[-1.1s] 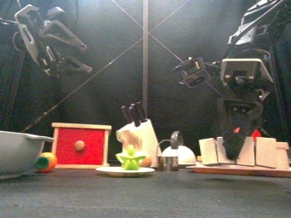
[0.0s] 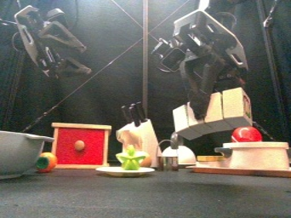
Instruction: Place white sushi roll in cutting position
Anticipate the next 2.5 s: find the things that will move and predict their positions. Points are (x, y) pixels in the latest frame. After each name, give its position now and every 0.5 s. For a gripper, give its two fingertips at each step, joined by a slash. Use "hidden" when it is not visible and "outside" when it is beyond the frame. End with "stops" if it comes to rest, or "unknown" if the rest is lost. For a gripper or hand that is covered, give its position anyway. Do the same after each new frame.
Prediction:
white toy sushi roll: (212, 114) (204, 112) (191, 124) (198, 144) (199, 159) (197, 167)
right gripper: (199, 120)/(221, 117) (188, 118)/(213, 114) (167, 127)/(197, 127) (172, 146)/(206, 148) (167, 153)/(213, 159) (162, 155)/(217, 165)

